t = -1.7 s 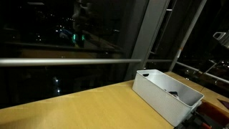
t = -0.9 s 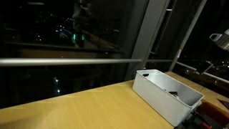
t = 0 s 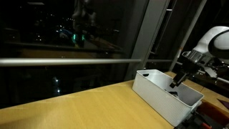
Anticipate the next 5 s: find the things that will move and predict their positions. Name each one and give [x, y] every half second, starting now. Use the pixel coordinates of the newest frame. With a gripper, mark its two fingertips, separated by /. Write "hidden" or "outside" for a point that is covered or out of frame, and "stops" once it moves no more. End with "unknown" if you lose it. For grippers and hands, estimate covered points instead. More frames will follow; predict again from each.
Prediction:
plush radish with green leaves: hidden hidden hidden hidden hidden hidden [168, 86] [166, 69] [154, 67] [136, 96] [125, 113]
gripper: [176, 86]/[172, 87] [175, 90]/[170, 91] [167, 90]/[162, 92] [165, 95]/[161, 96] [163, 94]/[161, 95] [163, 94]/[163, 94] [166, 86]/[166, 86] [169, 62]/[169, 62] [154, 54]/[154, 54] [149, 56]/[149, 58] [167, 66]/[166, 72]

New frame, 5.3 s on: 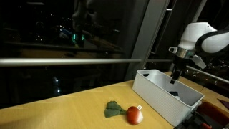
navy blue shirt: [171, 97] [171, 97] [171, 97] [171, 97] [170, 97] [170, 96] [169, 89] [167, 77] [167, 60] [161, 45] [137, 61]
gripper: [172, 77]/[172, 83] [173, 88]/[174, 95] [174, 90]/[174, 98] [171, 88]/[171, 94] [171, 95]/[171, 97] [171, 96]/[171, 96] [168, 79]/[168, 79] [175, 56]/[175, 56] [187, 16]/[187, 17] outside [159, 4]/[159, 4]

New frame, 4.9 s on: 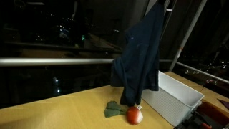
navy blue shirt: [138, 59] [131, 75] [121, 99] [116, 110] stops
gripper: [161, 2]/[161, 2] [152, 21]/[152, 21] [153, 35]/[155, 39] [167, 50]/[170, 56] [172, 75]/[174, 82] [170, 89]/[172, 95] [167, 95]/[169, 101] [162, 100]/[163, 104] [161, 100]/[161, 101] [163, 94]/[163, 95] [163, 79]/[163, 80]

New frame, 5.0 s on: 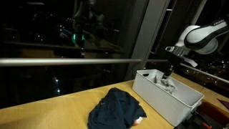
off-white towel: [165, 88] [162, 71] [153, 63] [136, 84] [128, 100] [129, 100] stops
gripper: [163, 79]/[163, 80] [165, 58]/[165, 58] [159, 48]/[160, 49] [147, 52]/[148, 54] [143, 54]/[146, 60] [141, 65]/[145, 71] [135, 79]/[140, 87] [130, 84]/[136, 92] [126, 87]/[132, 95] [123, 92]/[129, 99] [123, 94]/[126, 98]

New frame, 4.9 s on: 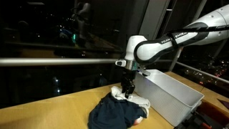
off-white towel: [130, 100] [131, 95] [131, 90] [139, 70] [163, 45] [173, 51] [183, 58] [177, 55] [174, 60] hidden hidden
gripper: [123, 94]/[127, 98] [125, 87]/[125, 87] [131, 72]/[132, 72] [150, 40]/[150, 40] [182, 14]/[182, 14] [209, 11]/[209, 11] [199, 28]/[199, 28] [192, 23]/[192, 24] [188, 32]/[188, 33] [183, 32]/[187, 35] [167, 34]/[175, 41]

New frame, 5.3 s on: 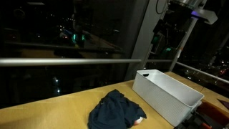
plush radish with green leaves: [125, 113] [125, 113] [125, 113] [125, 112] [125, 112] [126, 112] [130, 113] stops
navy blue shirt: [116, 110] [116, 110] [116, 110] [116, 111] [116, 111] [118, 109] [130, 100] [152, 82] [171, 70] [175, 74] [179, 77]
gripper: [153, 44]/[161, 53] [133, 64]/[139, 77] [122, 84]/[124, 99] [118, 97]/[119, 112] [118, 102]/[118, 111] [120, 100]/[120, 102] [136, 84]/[136, 86] [160, 62]/[160, 63] [180, 45]/[179, 46] [184, 49]/[183, 50] [187, 60]/[187, 60]

